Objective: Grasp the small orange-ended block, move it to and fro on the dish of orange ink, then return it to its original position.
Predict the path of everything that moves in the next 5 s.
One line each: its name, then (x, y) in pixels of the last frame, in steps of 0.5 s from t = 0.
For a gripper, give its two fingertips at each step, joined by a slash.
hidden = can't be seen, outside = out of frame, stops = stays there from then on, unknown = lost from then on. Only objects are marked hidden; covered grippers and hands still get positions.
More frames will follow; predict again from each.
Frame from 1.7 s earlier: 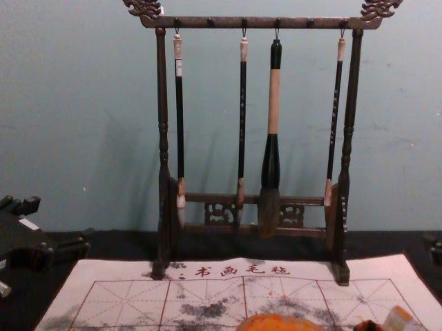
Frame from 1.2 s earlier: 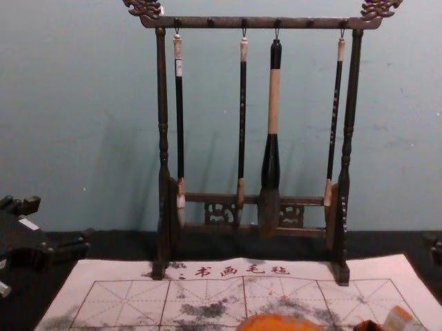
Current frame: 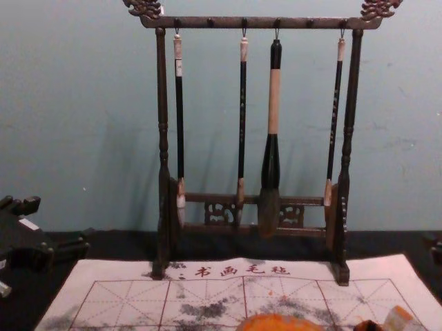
robot's right gripper: (430, 238)/outside (430, 234)/outside (424, 216)/outside (399, 264)/outside (385, 318)/(428, 295) (384, 325)/(427, 303) (380, 329)/(422, 307) (379, 330)/(421, 308) (382, 327)/(416, 309) (393, 322)/(408, 314) (402, 320)/(406, 317)

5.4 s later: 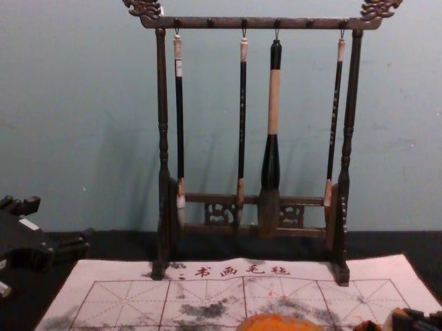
small orange-ended block: (395, 325) (390, 319) (389, 265) (355, 269) (320, 273) (296, 280) (286, 291) (277, 303) (276, 307) (277, 309) (278, 311)
robot's right gripper: (402, 320)/(406, 317) (402, 309)/(406, 306) (405, 249)/(410, 247) (369, 209)/(373, 206) (319, 244)/(322, 240) (298, 262)/(302, 258) (285, 275)/(288, 271) (276, 284)/(280, 279) (272, 291)/(275, 287) (275, 294)/(278, 289) (287, 289)/(290, 285)

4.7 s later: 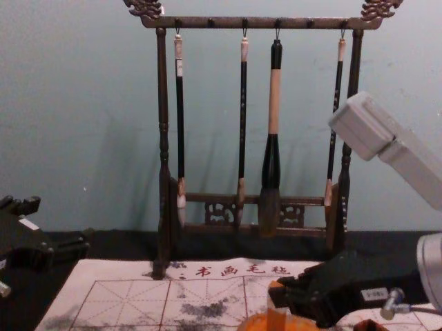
small orange-ended block: (277, 310) (278, 311) (279, 312) (283, 312) (299, 307) (301, 312) (296, 314) (292, 310) (300, 307) (311, 313) (301, 318)
robot's right gripper: (278, 293)/(282, 288) (292, 288)/(295, 284) (289, 297)/(292, 292) (281, 292)/(284, 288) (299, 282)/(302, 278) (308, 296)/(311, 292) (289, 302)/(292, 298) (283, 292)/(286, 288) (303, 288)/(306, 284) (315, 298)/(319, 294) (302, 304)/(305, 300)

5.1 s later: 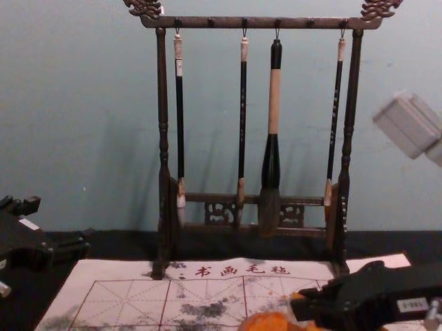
small orange-ended block: (298, 319) (293, 314) (301, 310) (308, 310) (304, 290) (359, 265) (392, 283) (388, 302) (383, 305) (380, 315) (378, 322)
robot's right gripper: (299, 305)/(303, 300) (290, 299)/(294, 294) (303, 288)/(306, 284) (310, 293)/(314, 289) (310, 267)/(314, 263) (367, 242)/(371, 239) (401, 260)/(404, 257) (395, 281)/(398, 277) (390, 284)/(393, 281) (386, 305)/(389, 301) (384, 315)/(387, 311)

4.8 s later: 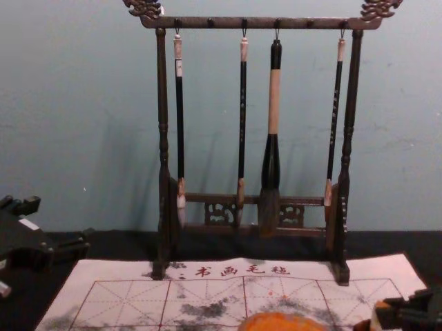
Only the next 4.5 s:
robot's right gripper: (384, 313)/(387, 309) (383, 315)/(387, 311) (384, 315)/(387, 311) (372, 324)/(389, 302) outside/(397, 295) (378, 221)/(425, 195) (441, 282)/outside outside stops

